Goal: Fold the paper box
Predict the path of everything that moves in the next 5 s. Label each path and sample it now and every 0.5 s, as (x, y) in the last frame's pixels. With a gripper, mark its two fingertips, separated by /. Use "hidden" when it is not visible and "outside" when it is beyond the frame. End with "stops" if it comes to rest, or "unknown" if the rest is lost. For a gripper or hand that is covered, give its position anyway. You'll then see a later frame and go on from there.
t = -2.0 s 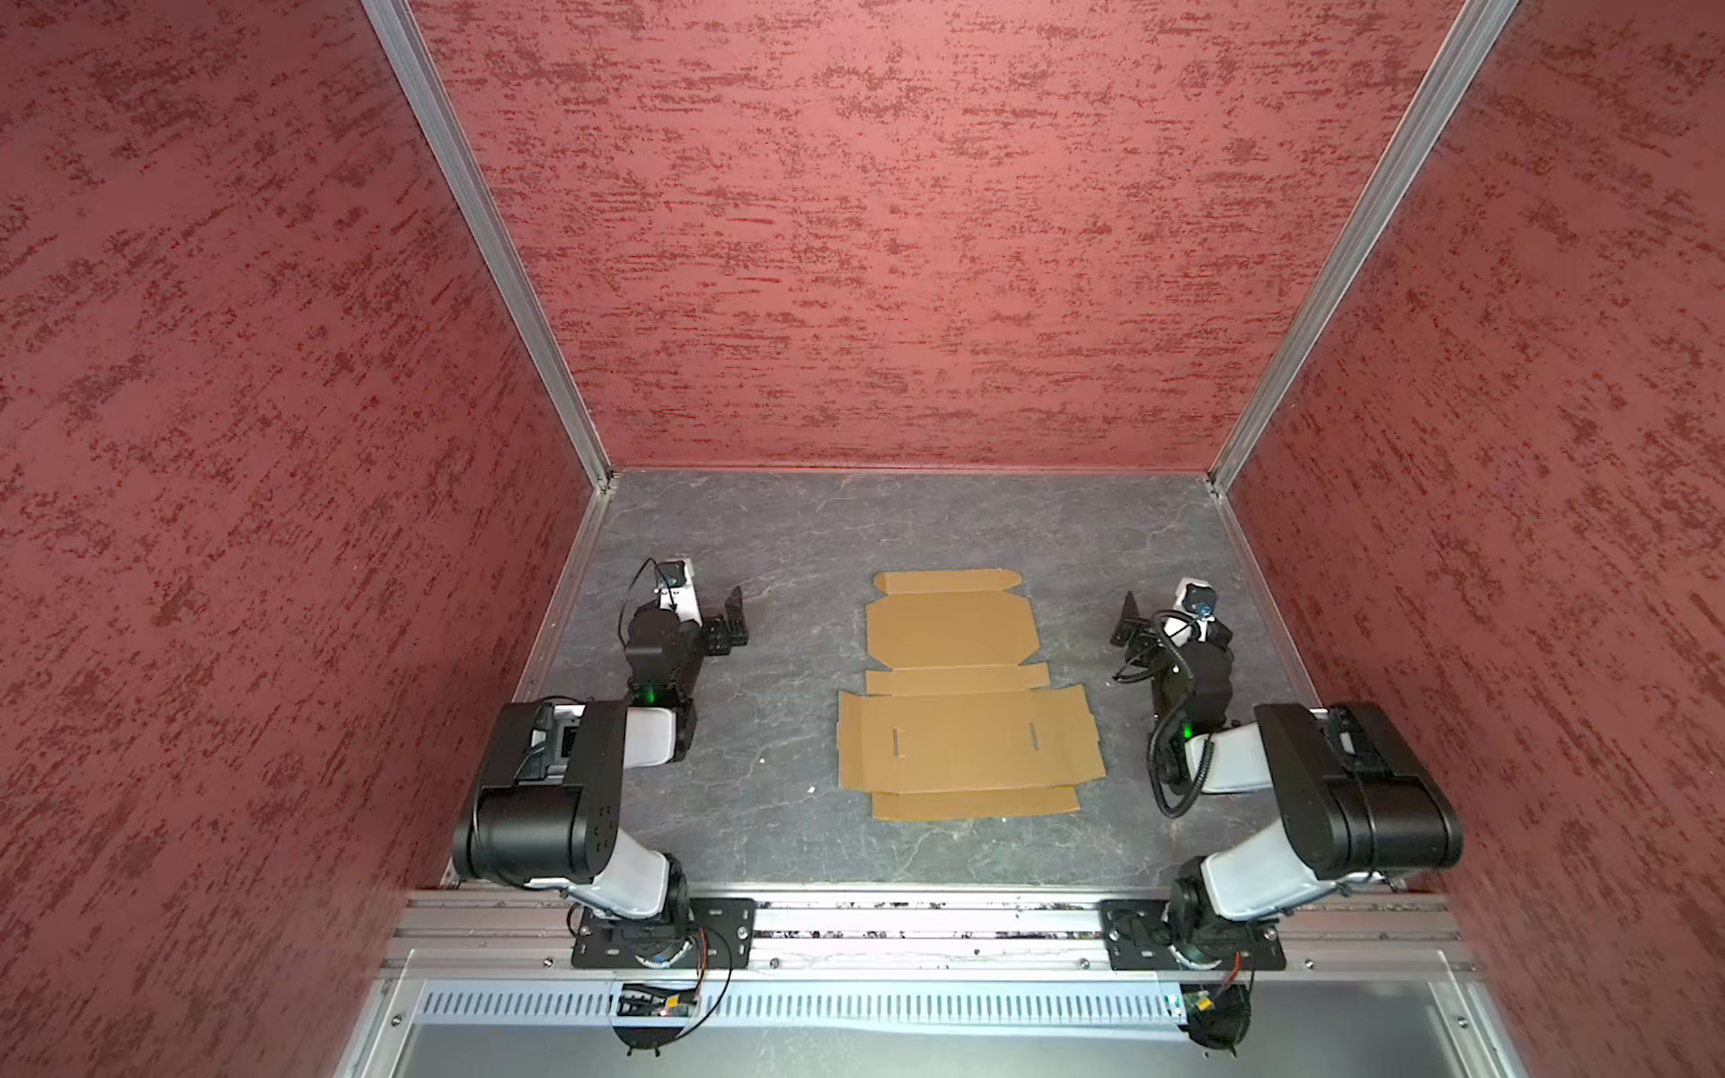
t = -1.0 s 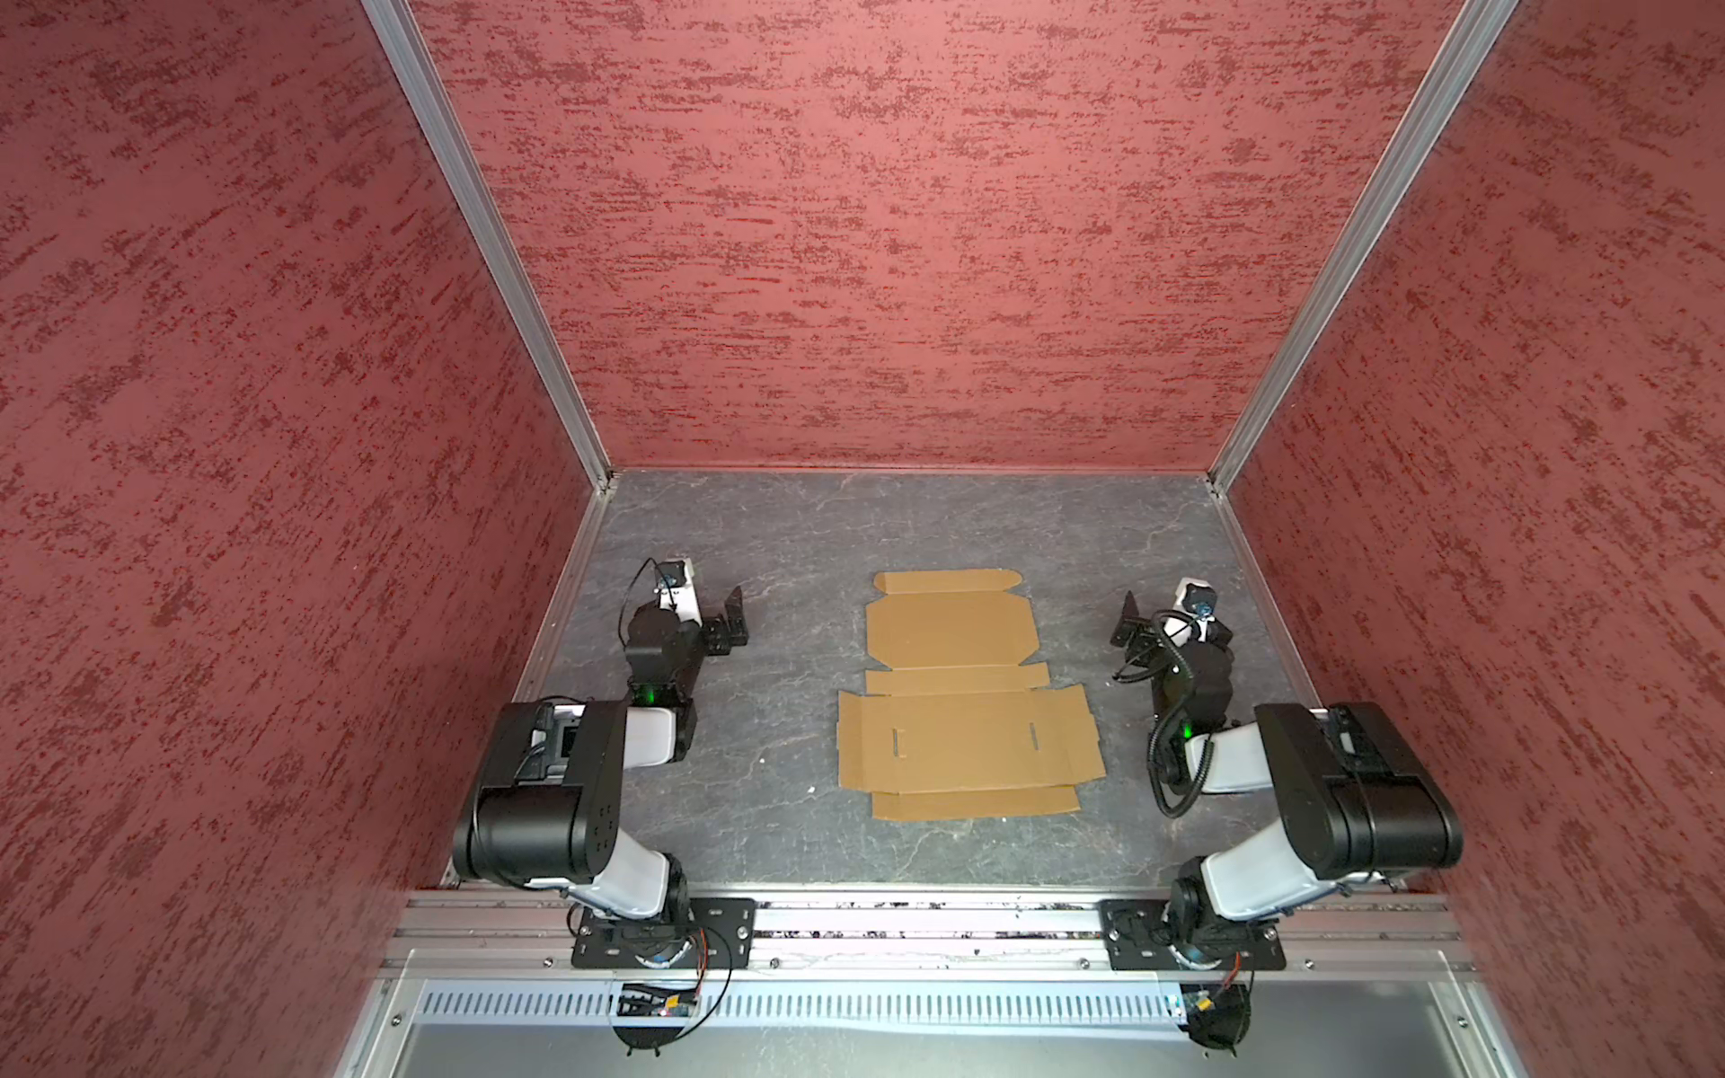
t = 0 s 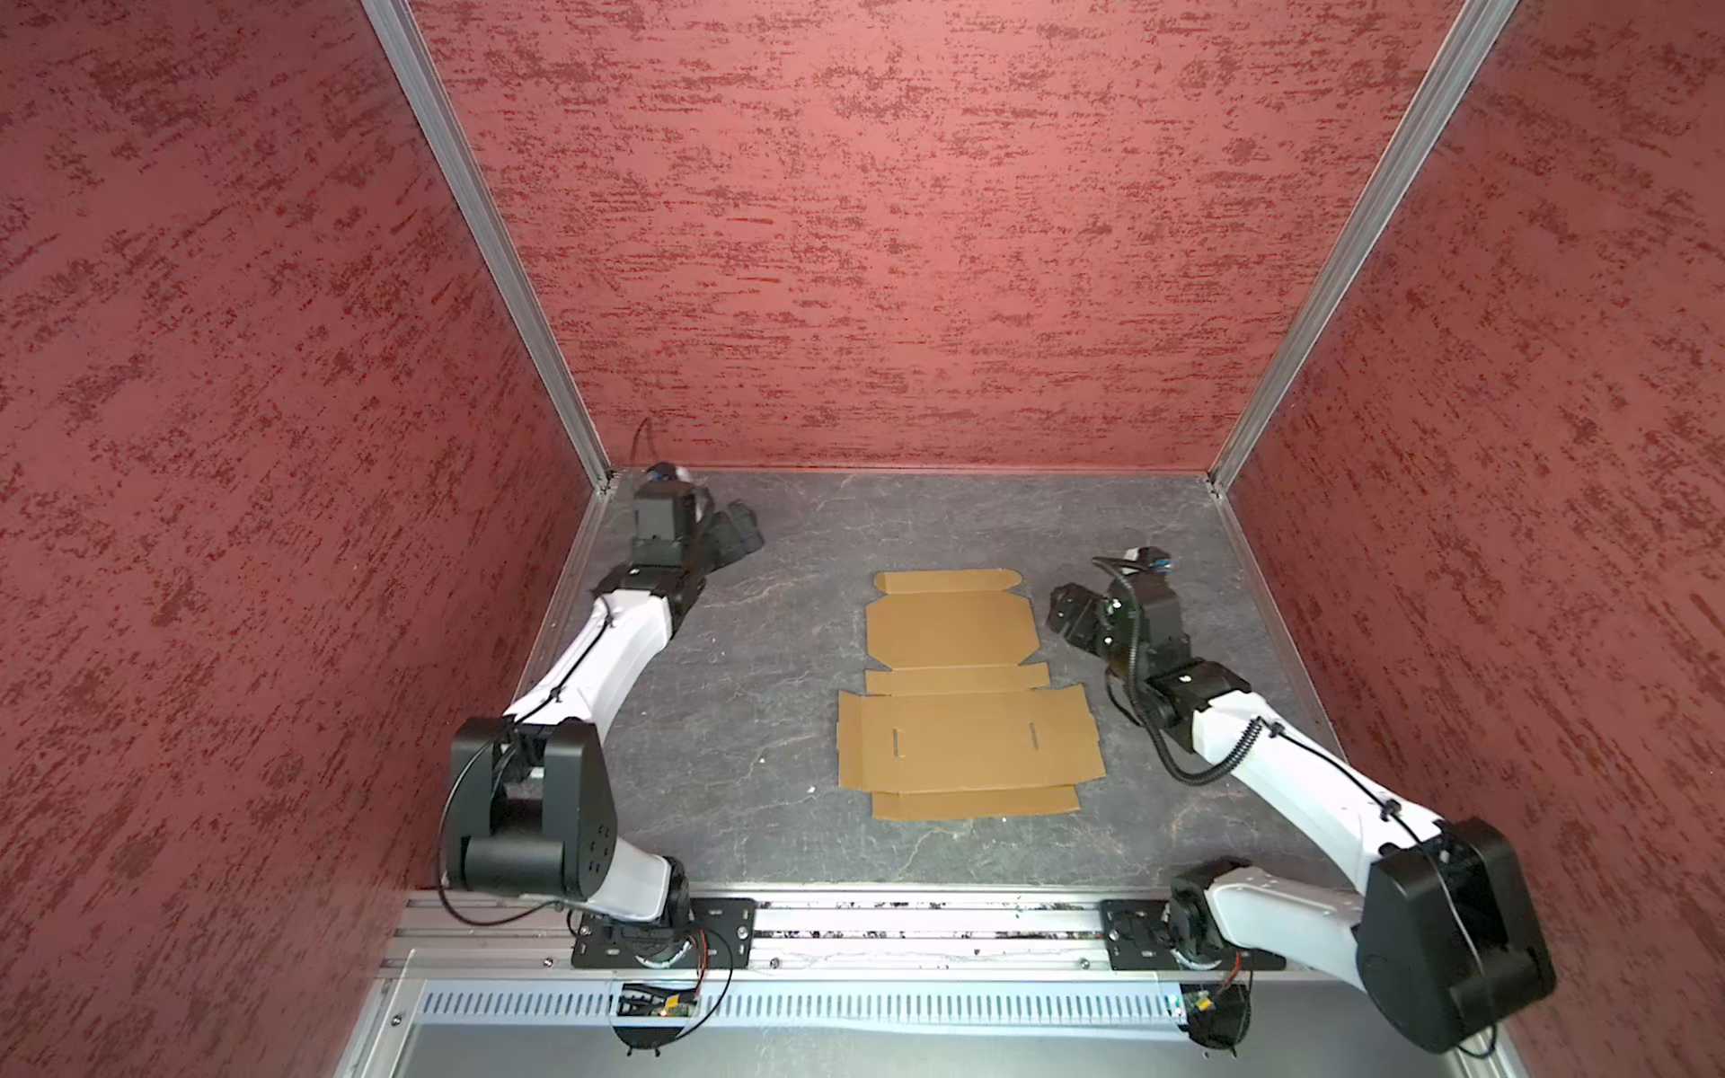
brown cardboard box blank: (962, 701) (962, 701) (962, 701) (961, 693) (965, 666) (963, 630) (962, 620) (962, 620) (954, 607) (915, 634) (906, 641)
robot's left gripper: (703, 537)/(759, 513) (881, 543)/(885, 543) (925, 594)/(925, 594) (890, 612)/(890, 612) (874, 613)/(874, 613) (889, 663)/(889, 663) (884, 605)/(884, 605) (870, 647)/(870, 647) (884, 676)/(884, 676) (952, 700)/(952, 700) (885, 639)/(885, 639)
robot's right gripper: (1054, 596)/(1106, 621) (996, 682)/(1000, 683) (976, 725)/(981, 727) (974, 712)/(980, 715) (991, 667)/(998, 669) (971, 583)/(980, 586) (985, 568)/(1000, 572) (1004, 608)/(1017, 612) (982, 580)/(993, 583) (927, 577)/(940, 578) (953, 596)/(972, 599)

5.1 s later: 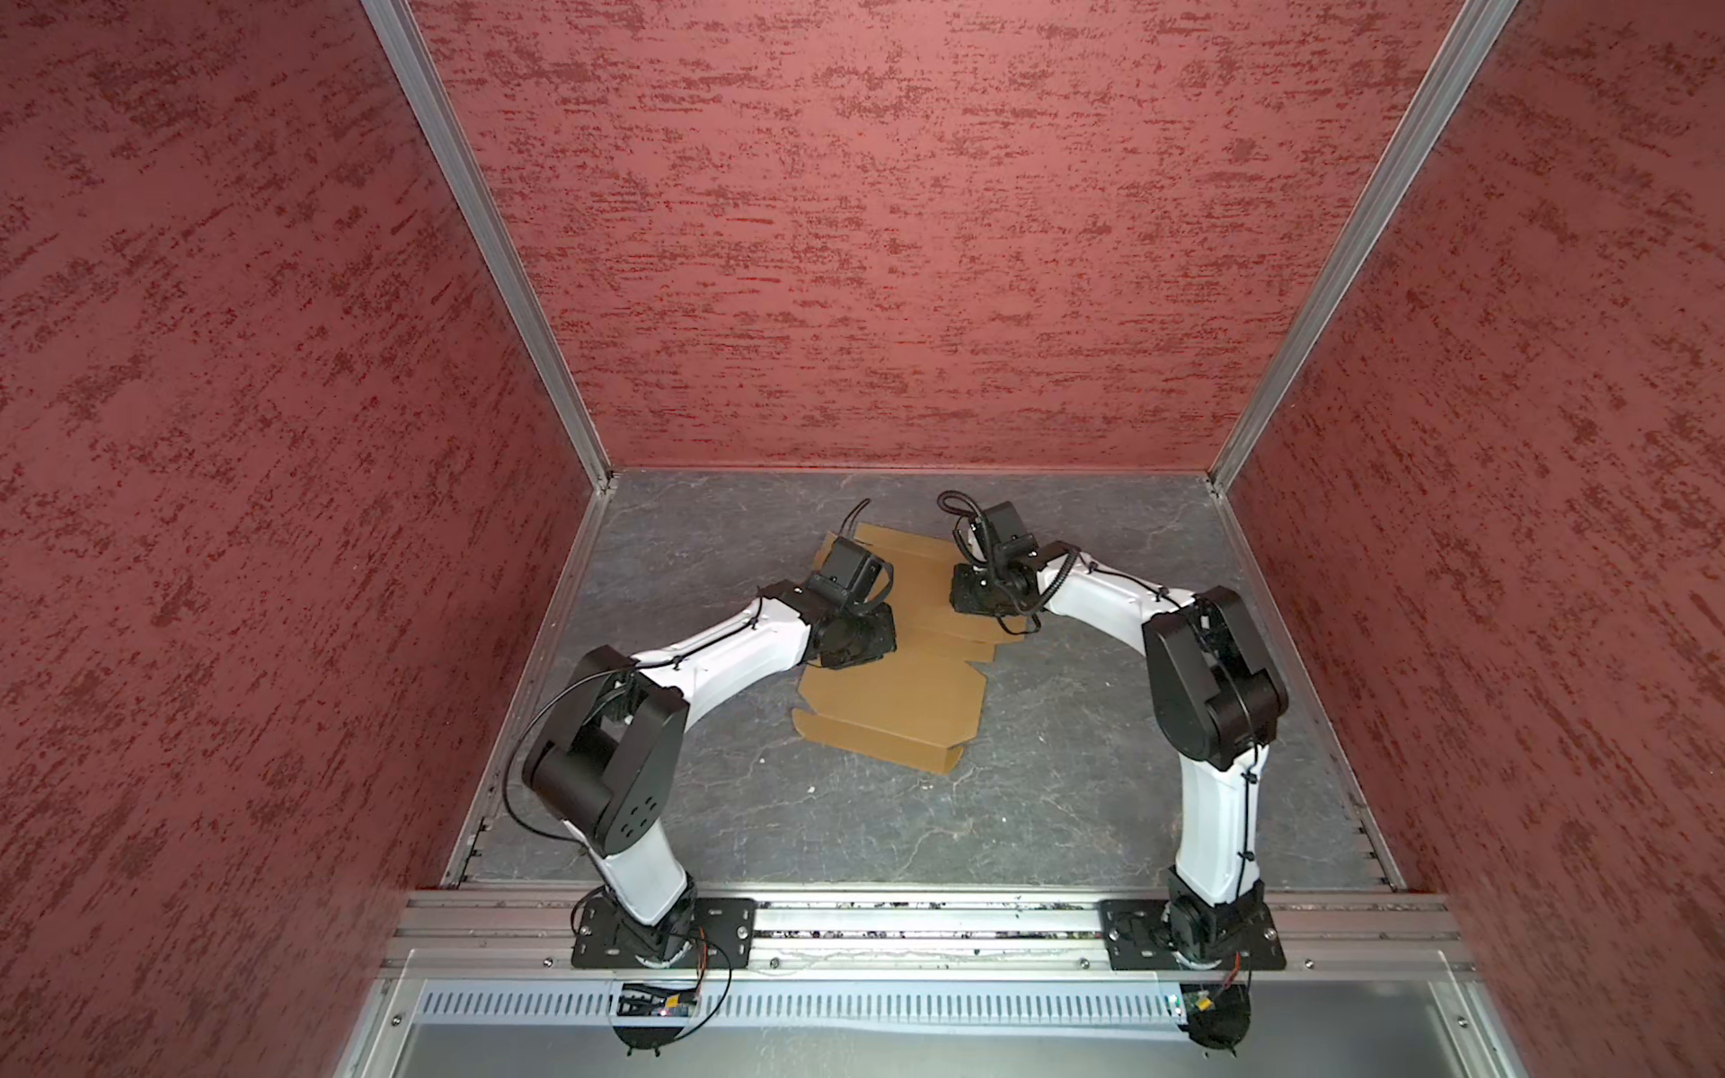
robot's left gripper: (884, 646)/(884, 646) (875, 684)/(875, 684) (899, 700)/(899, 700) (852, 618)/(875, 611) (799, 589)/(835, 572) (798, 585)/(829, 572) (793, 579)/(820, 571) (796, 582)/(820, 575) (806, 582)/(819, 578) (815, 573)/(817, 573) (806, 590)/(806, 590)
robot's right gripper: (956, 596)/(972, 599) (948, 593)/(956, 595) (932, 585)/(941, 587) (927, 577)/(951, 582) (933, 579)/(957, 583) (927, 600)/(947, 603) (921, 616)/(940, 618) (919, 619)/(938, 621) (919, 626)/(937, 628) (917, 624)/(935, 626) (911, 610)/(933, 614)

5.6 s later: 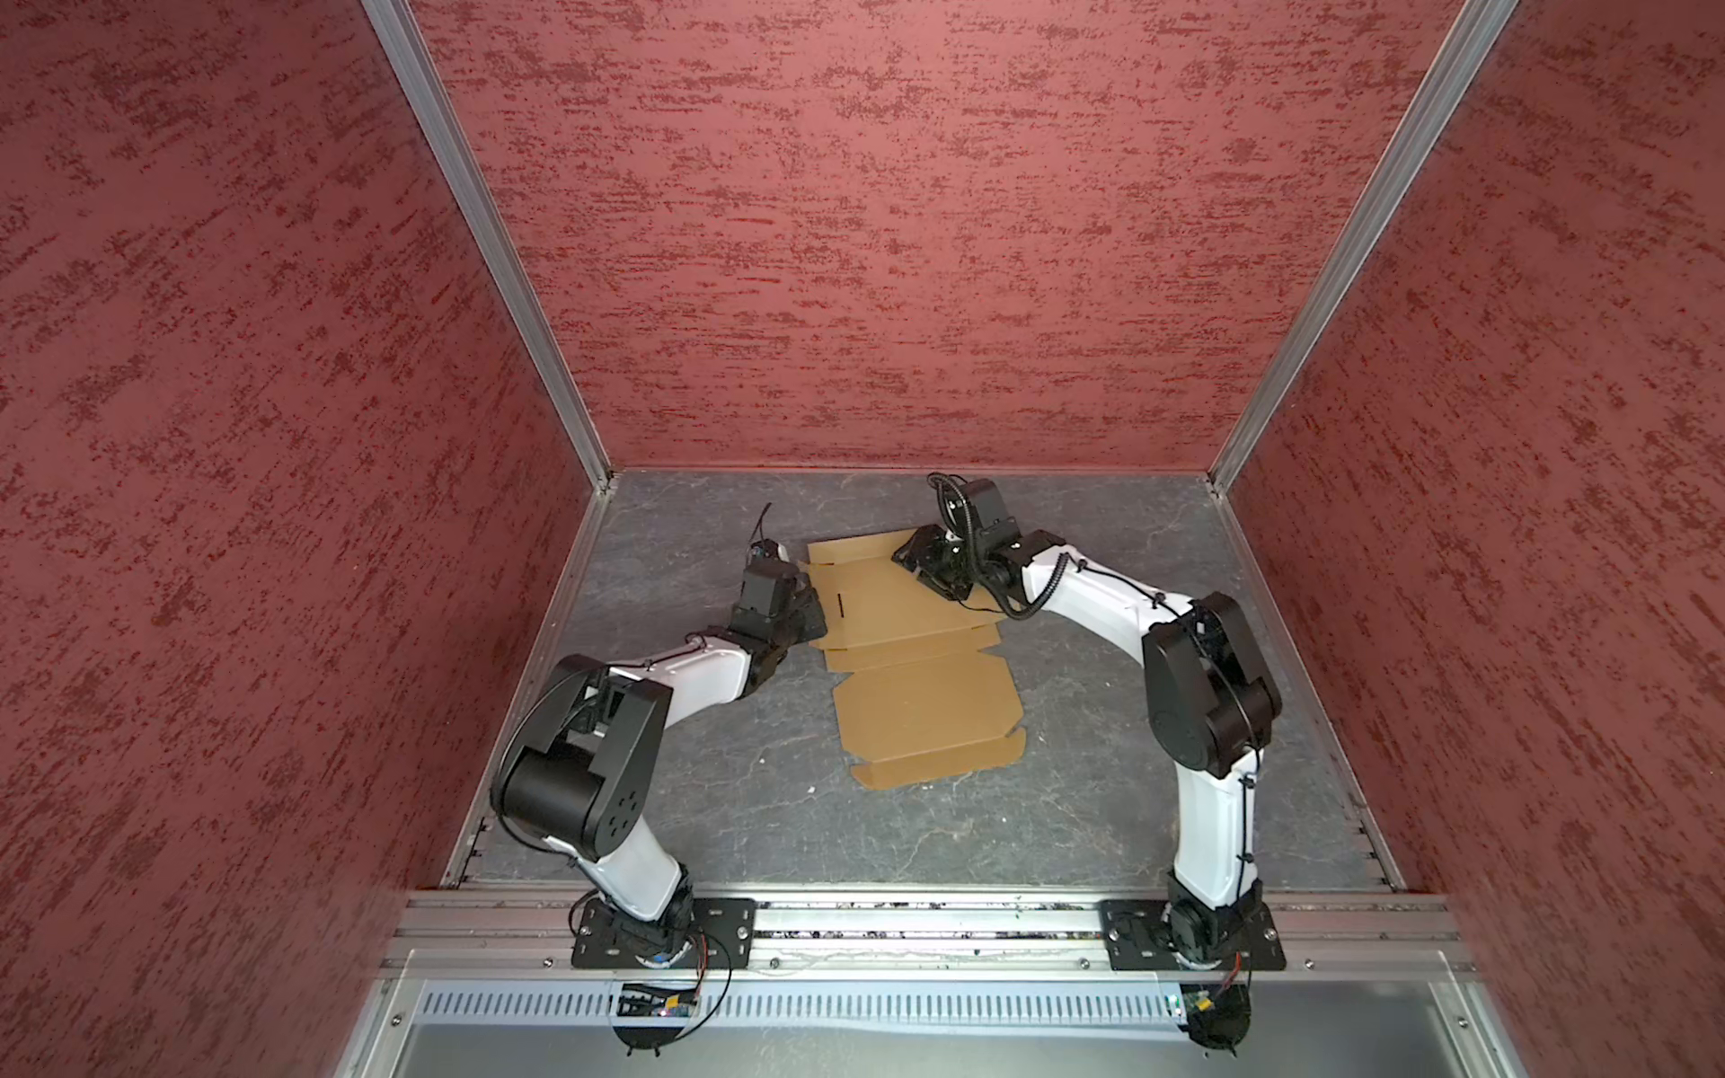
robot's right gripper: (897, 555)/(920, 574) (903, 541)/(920, 572) (898, 509)/(913, 544) (900, 515)/(917, 551) (905, 513)/(919, 552) (912, 509)/(924, 549) (915, 499)/(925, 538) (917, 511)/(925, 545) (916, 509)/(923, 537) (918, 499)/(924, 530) (917, 490)/(923, 521)

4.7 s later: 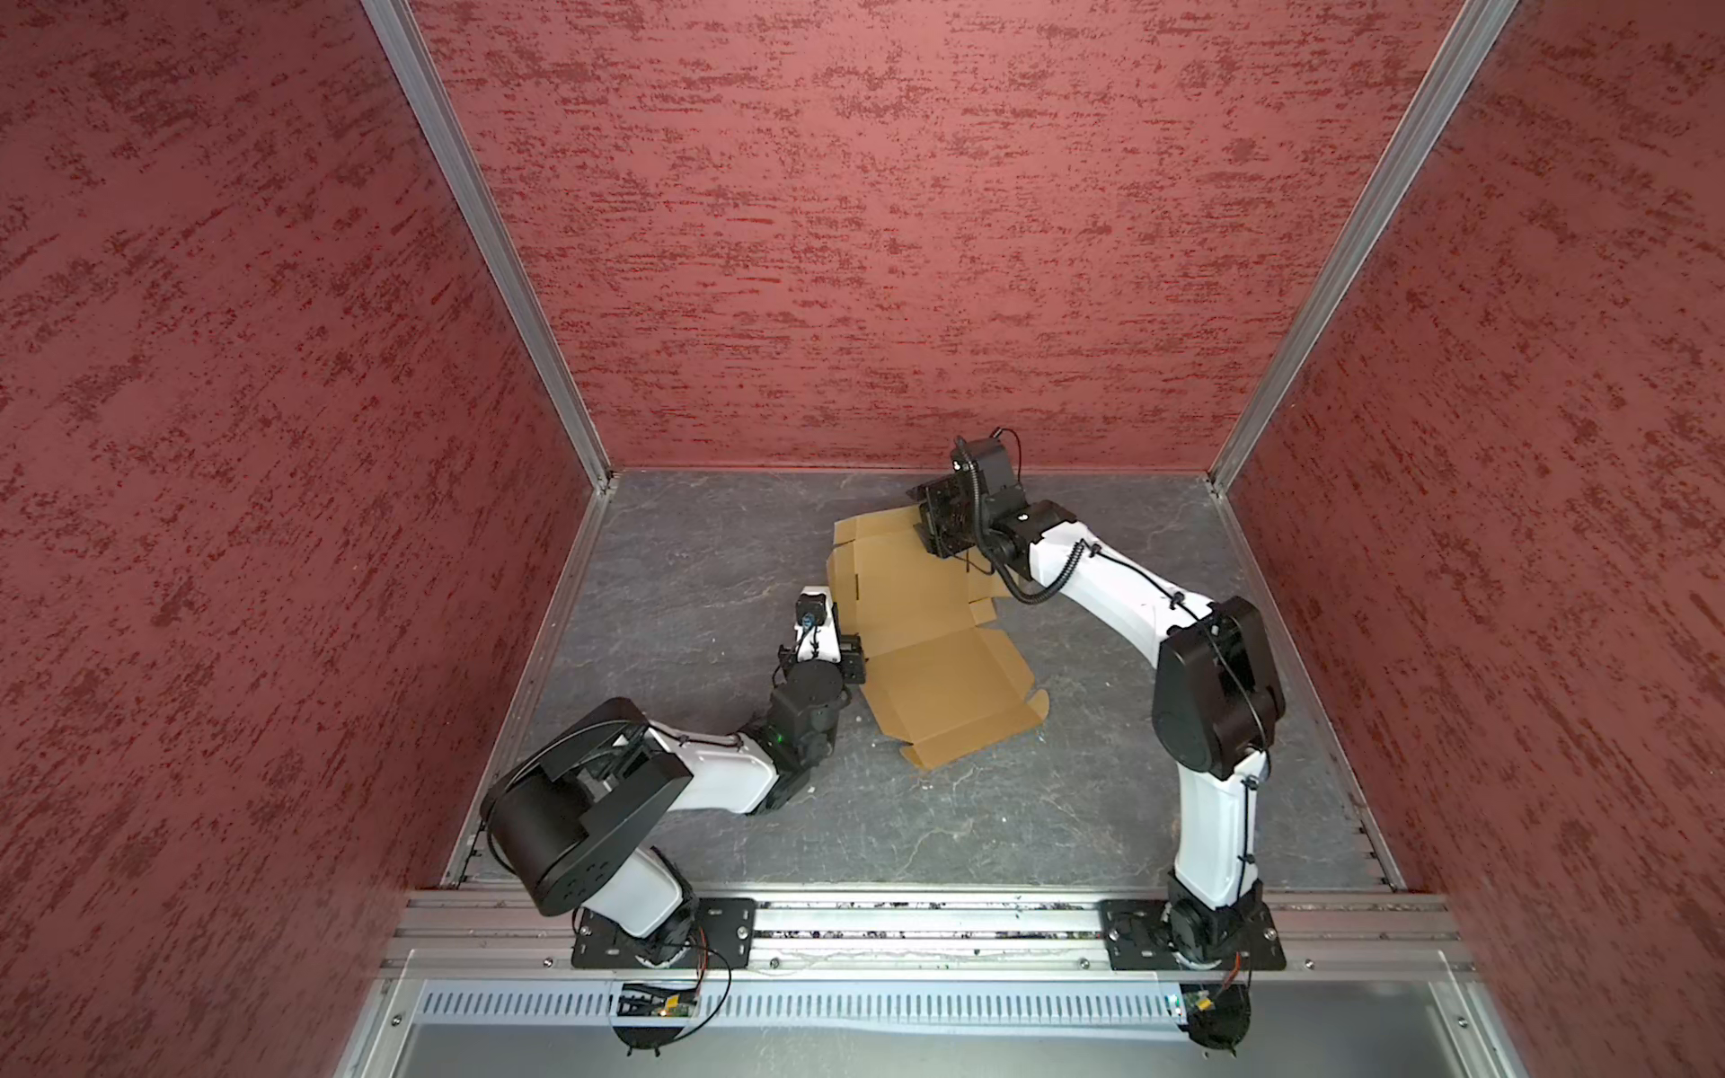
robot's left gripper: (833, 606)/(834, 606) (831, 603)/(831, 603) (831, 602)/(831, 602) (832, 602)/(832, 602) (830, 599)/(835, 599) (798, 591)/(827, 587) (766, 545)/(817, 538) (820, 569)/(864, 565) (828, 582)/(870, 577) (843, 580)/(883, 577) (868, 602)/(903, 600)
robot's right gripper: (918, 488)/(924, 519) (916, 492)/(922, 522) (917, 495)/(920, 513) (917, 500)/(919, 509) (919, 508)/(920, 513) (926, 532)/(927, 534) (915, 543)/(915, 544) (907, 566)/(908, 567) (897, 563)/(898, 564) (912, 569)/(913, 570) (918, 567)/(918, 568)

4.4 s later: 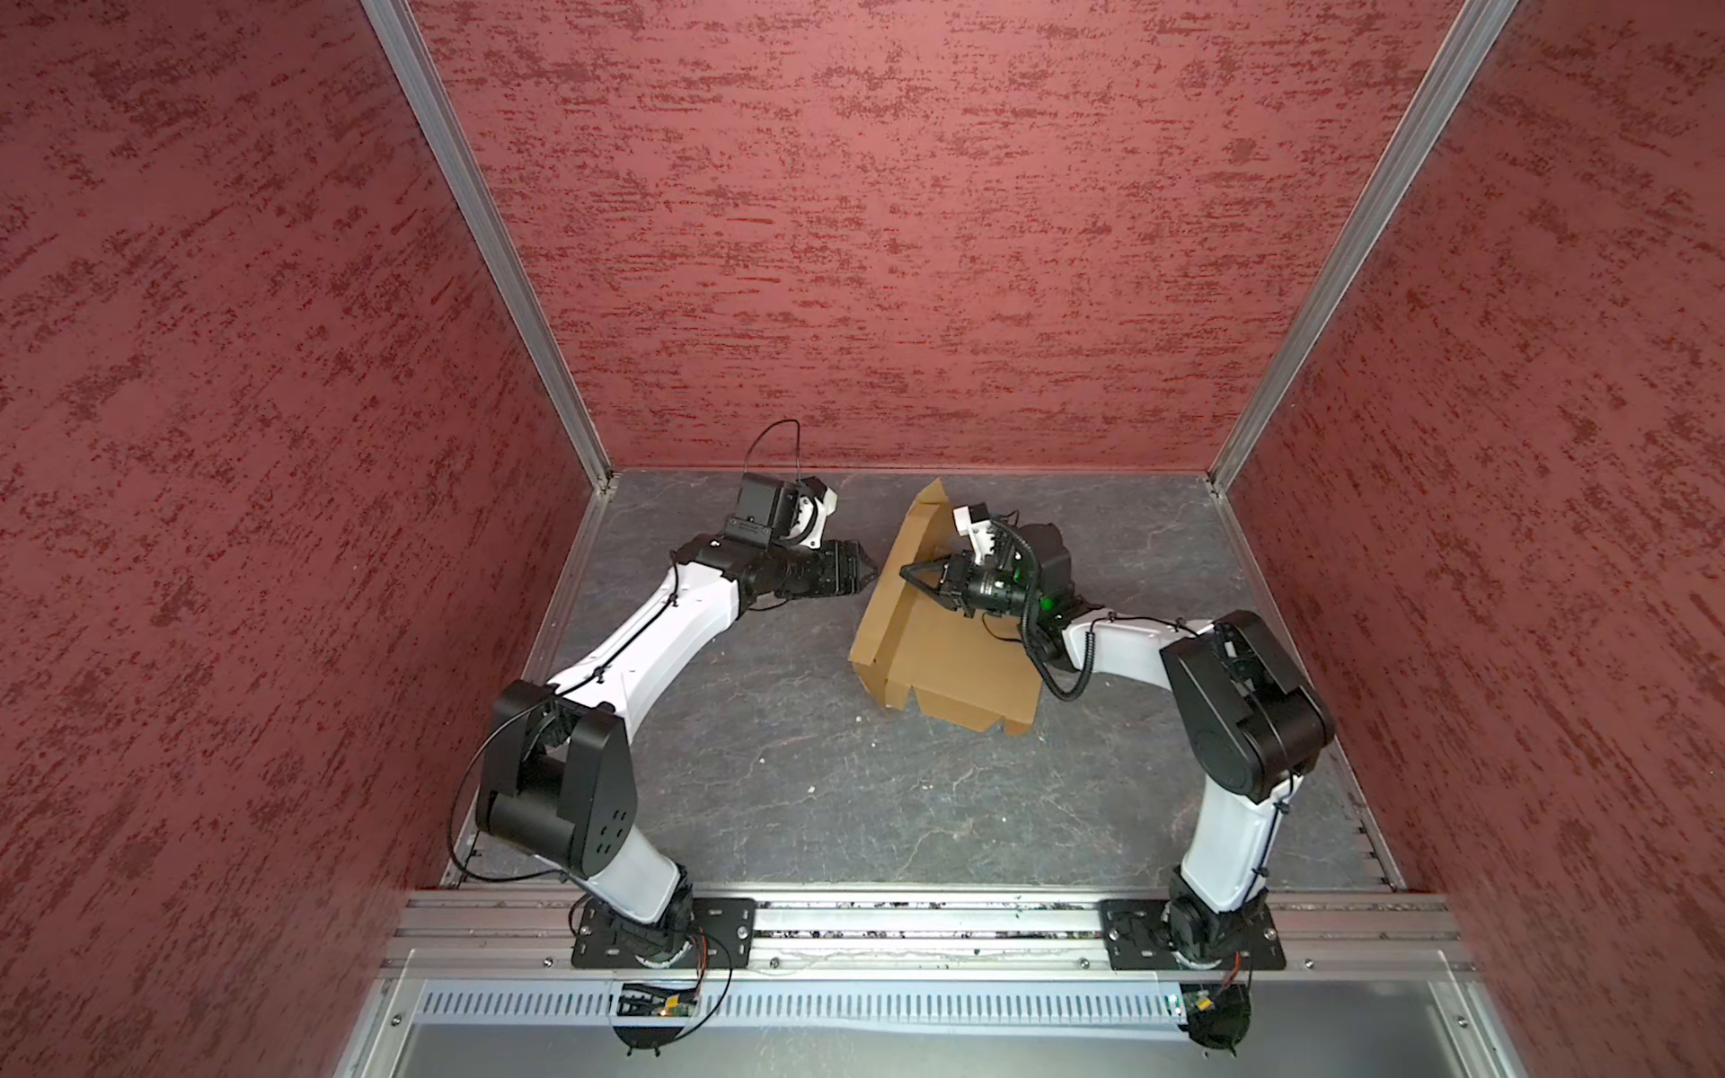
robot's left gripper: (836, 575)/(877, 572) (864, 600)/(901, 598) (881, 609)/(916, 608) (891, 609)/(924, 613) (888, 613)/(913, 618) (888, 611)/(907, 616) (888, 606)/(907, 611) (897, 605)/(914, 613) (892, 599)/(915, 612) (853, 568)/(898, 585) (778, 627)/(827, 631)

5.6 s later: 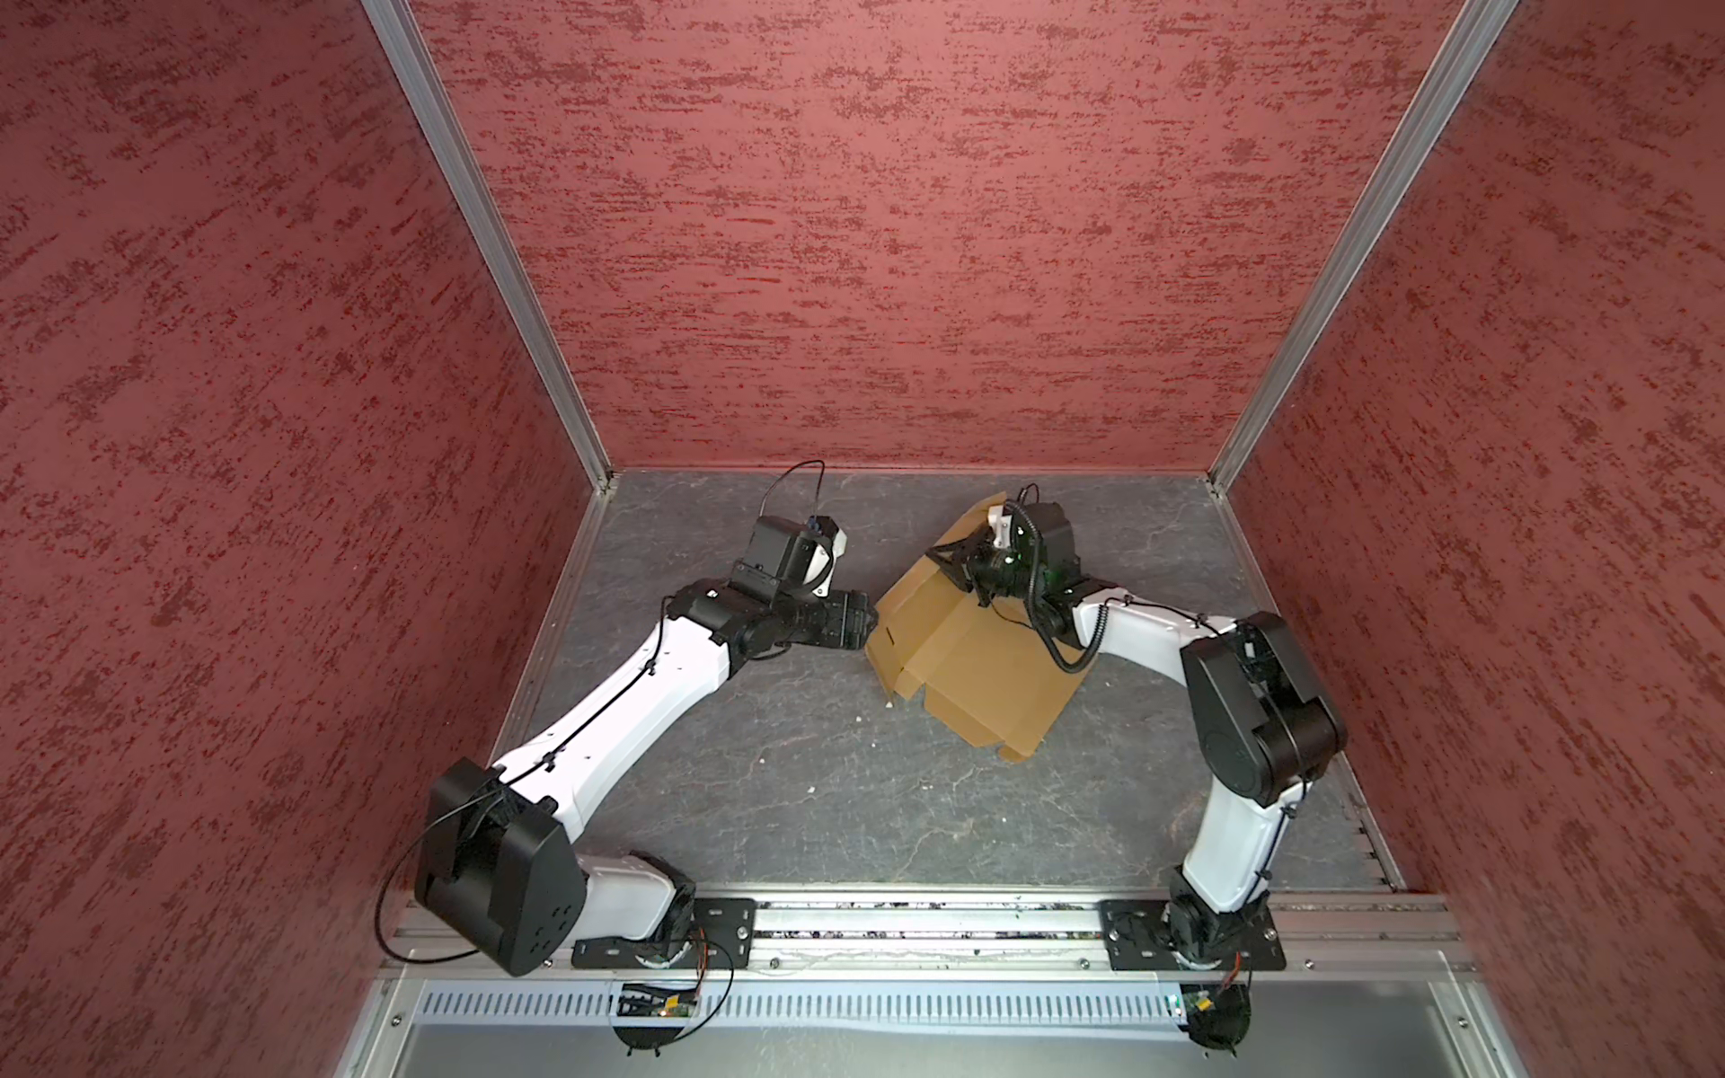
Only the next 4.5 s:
robot's left gripper: (829, 613)/(877, 619) (841, 628)/(885, 638) (819, 630)/(856, 637) (814, 624)/(851, 630) (837, 616)/(874, 623) (851, 619)/(883, 626) (836, 621)/(873, 625) (795, 656)/(834, 656) (822, 672)/(859, 675) (838, 657)/(873, 662)

